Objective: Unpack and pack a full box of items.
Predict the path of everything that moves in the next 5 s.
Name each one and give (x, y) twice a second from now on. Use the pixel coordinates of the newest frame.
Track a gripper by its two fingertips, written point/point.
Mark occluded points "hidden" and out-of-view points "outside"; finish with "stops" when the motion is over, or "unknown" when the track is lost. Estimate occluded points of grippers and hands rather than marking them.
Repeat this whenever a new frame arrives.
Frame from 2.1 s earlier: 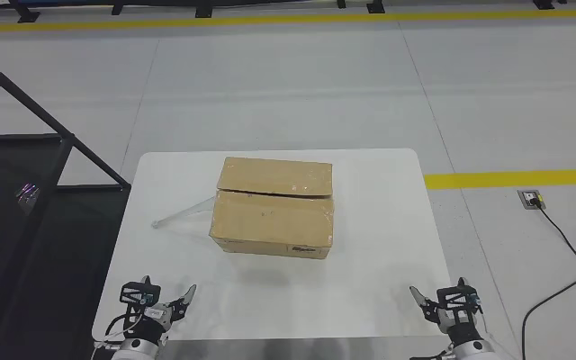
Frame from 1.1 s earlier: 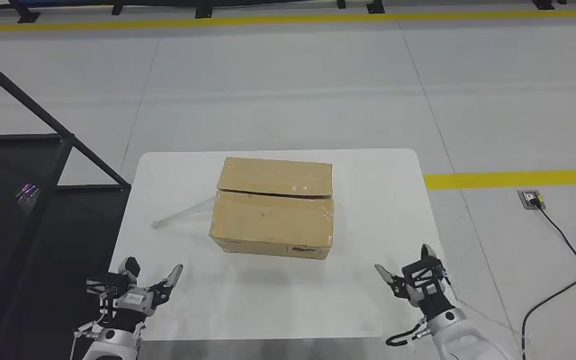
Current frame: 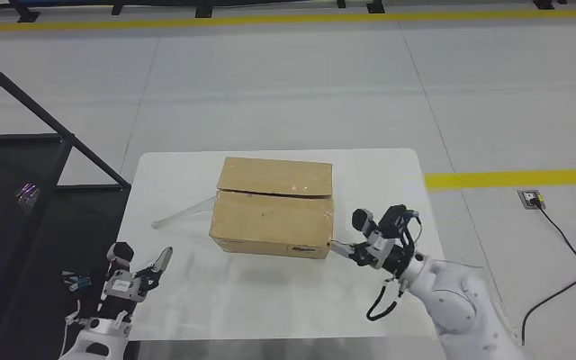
cardboard box: (273, 208) (273, 208) (273, 208) (273, 208) (273, 208) (273, 210) (274, 214) (276, 221) (278, 228) stops
robot's left gripper: (119, 245)/(173, 251) (120, 247)/(172, 253) (121, 241)/(168, 244) (121, 241)/(168, 244) (121, 241)/(168, 244) (121, 241)/(168, 244) (121, 241)/(168, 244) (114, 241)/(162, 239) (130, 234)/(179, 231) (162, 225)/(208, 232) (169, 228)/(215, 240)
robot's right gripper: (327, 248)/(355, 213) (332, 231)/(342, 211) (339, 205)/(342, 202) (330, 201)/(332, 203) (328, 218)/(326, 211) (320, 216)/(321, 213) (319, 223)/(320, 222) (316, 239)/(316, 239) (317, 258)/(316, 254) (369, 258)/(347, 232) (395, 204)/(372, 213)

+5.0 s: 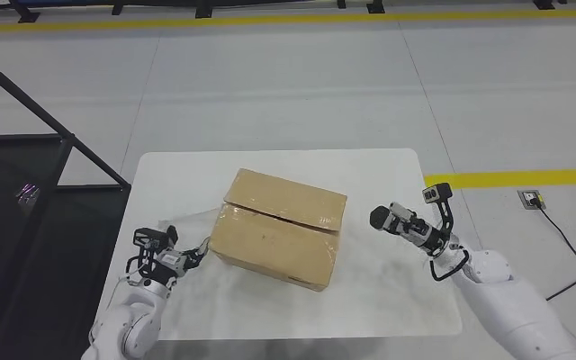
cardboard box: (279, 229) (282, 232) (283, 232) (276, 233) (268, 235) stops
robot's left gripper: (169, 228)/(215, 240) (177, 234)/(222, 252) (148, 242)/(192, 253) (132, 244)/(176, 251) (129, 243)/(173, 249) (126, 243)/(169, 246) (123, 243)/(164, 245) (123, 245)/(163, 248) (122, 248)/(161, 250) (126, 248)/(165, 250) (129, 246)/(169, 248)
robot's right gripper: (395, 204)/(372, 213) (382, 202)/(364, 215) (356, 192)/(351, 209) (337, 191)/(334, 206) (342, 188)/(335, 201) (352, 189)/(339, 205) (334, 198)/(326, 220) (328, 172)/(316, 197) (306, 143)/(311, 168) (309, 144)/(318, 171) (314, 140)/(315, 167)

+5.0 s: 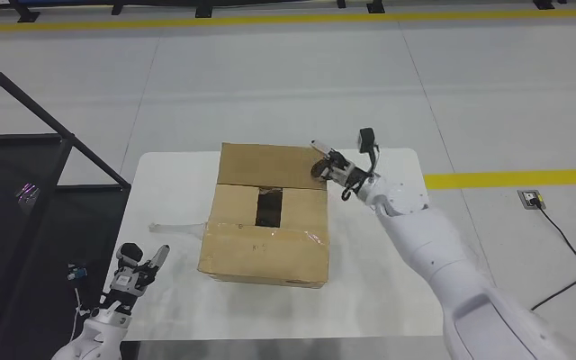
robot's left gripper: (129, 246)/(169, 248) (130, 243)/(169, 246) (129, 241)/(169, 245) (127, 243)/(168, 246) (146, 244)/(184, 260) (173, 268)/(207, 300) (175, 267)/(212, 296) (135, 249)/(171, 262) (159, 244)/(202, 252) (174, 244)/(217, 256) (156, 246)/(200, 255)
robot's right gripper: (314, 140)/(315, 167) (325, 183)/(320, 200) (319, 217)/(319, 227) (318, 236)/(312, 239) (314, 307)/(304, 287) (309, 319)/(303, 298) (335, 252)/(306, 259) (293, 228)/(286, 241) (257, 210)/(272, 228) (250, 214)/(270, 230) (242, 211)/(270, 228)

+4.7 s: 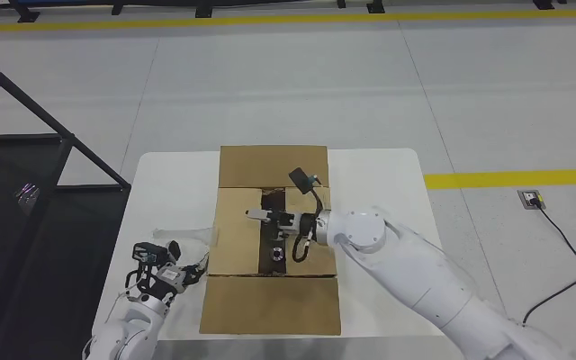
robot's left gripper: (172, 244)/(216, 256) (148, 247)/(192, 256) (145, 250)/(191, 266) (173, 254)/(218, 286) (165, 243)/(213, 266) (137, 242)/(186, 256) (121, 249)/(171, 254) (128, 253)/(177, 254) (117, 245)/(165, 245) (124, 239)/(166, 264) (222, 230)/(257, 248)
robot's right gripper: (246, 210)/(271, 227) (240, 215)/(267, 231) (231, 217)/(249, 232) (217, 212)/(231, 221) (201, 224)/(218, 224) (207, 229)/(223, 226) (221, 231)/(234, 224) (229, 259)/(238, 239) (231, 258)/(239, 239) (251, 283)/(256, 241) (321, 299)/(315, 251)

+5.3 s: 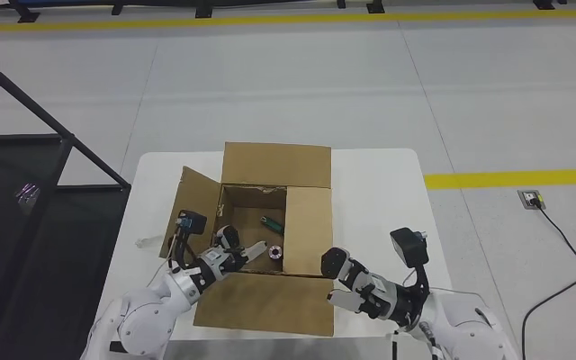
robot's left gripper: (233, 231)/(266, 246) (220, 227)/(252, 230) (230, 235)/(248, 238) (264, 242)/(286, 244) (287, 241)/(305, 235) (294, 242)/(309, 237) (310, 233)/(327, 233) (339, 227)/(363, 226) (348, 232)/(376, 231) (318, 213)/(333, 217) (205, 207)/(196, 220)
robot's right gripper: (332, 301)/(324, 255) (324, 292)/(319, 248) (333, 287)/(325, 245) (348, 289)/(337, 246) (368, 293)/(351, 247) (370, 291)/(354, 246) (430, 279)/(395, 232) (454, 281)/(412, 236) (454, 281)/(412, 236) (408, 268)/(388, 221) (275, 244)/(317, 205)

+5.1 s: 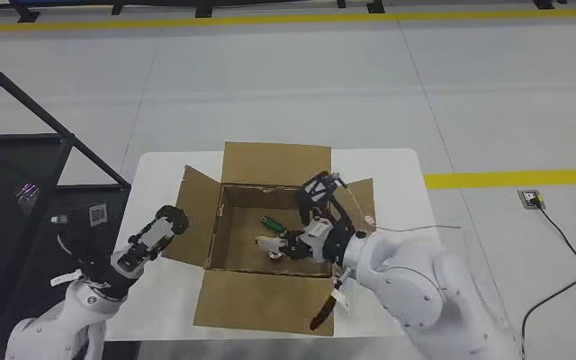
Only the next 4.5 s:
robot's left gripper: (181, 211)/(167, 223) (143, 228)/(118, 234) (147, 226)/(125, 230) (152, 231)/(132, 233) (154, 234)/(135, 235) (156, 233)/(138, 234) stops
robot's right gripper: (255, 245)/(302, 207) (233, 244)/(282, 214) (236, 253)/(283, 224) (247, 259)/(295, 242) (253, 258)/(293, 248) (262, 240)/(271, 238) (249, 217)/(259, 213) (322, 192)/(333, 191) (399, 208)/(410, 210) (391, 221)/(401, 224)

